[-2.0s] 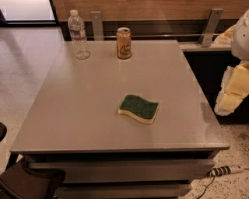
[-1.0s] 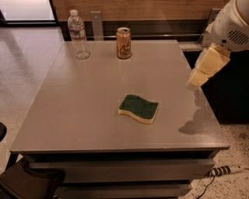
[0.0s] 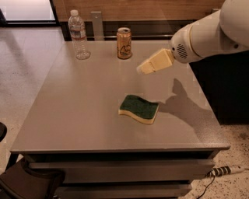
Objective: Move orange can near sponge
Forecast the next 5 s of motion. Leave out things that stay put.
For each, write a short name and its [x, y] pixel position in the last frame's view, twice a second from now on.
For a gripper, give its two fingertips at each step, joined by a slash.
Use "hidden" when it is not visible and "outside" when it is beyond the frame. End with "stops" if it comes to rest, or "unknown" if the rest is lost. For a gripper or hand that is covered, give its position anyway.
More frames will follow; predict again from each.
robot gripper with yellow fingers: [139, 70]/[174, 39] [133, 63]/[169, 36] [127, 56]/[164, 33] [131, 54]/[169, 35] [139, 54]/[176, 36] [141, 51]/[183, 32] [139, 49]/[181, 30] [134, 52]/[173, 30] [128, 54]/[165, 31] [123, 55]/[156, 30] [120, 55]/[152, 29]

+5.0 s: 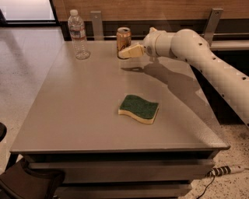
orange can: [124, 43] [124, 43] [124, 43] [125, 42] [125, 41] [124, 41] [124, 39] [130, 34] [138, 34] [152, 41] [164, 49]
robot gripper with yellow fingers: [120, 55]/[152, 29] [118, 51]/[149, 29] [117, 47]/[141, 30] [119, 43]/[134, 32] [119, 41]/[131, 33] [119, 41]/[130, 33] [118, 40]/[130, 31] [124, 35]/[136, 27] [133, 35]/[146, 27] [146, 42]/[161, 34] [157, 50]/[175, 43]

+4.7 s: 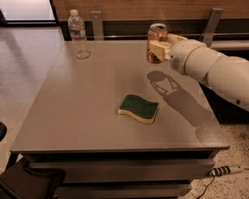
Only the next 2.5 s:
orange can: [157, 43] [168, 52] [174, 66] [176, 80] [176, 87] [176, 89]
robot gripper with yellow fingers: [151, 44]/[167, 37] [161, 53]/[179, 46] [166, 66]/[185, 61] [168, 81]/[187, 77] [168, 88]/[188, 85] [168, 91]/[188, 88]

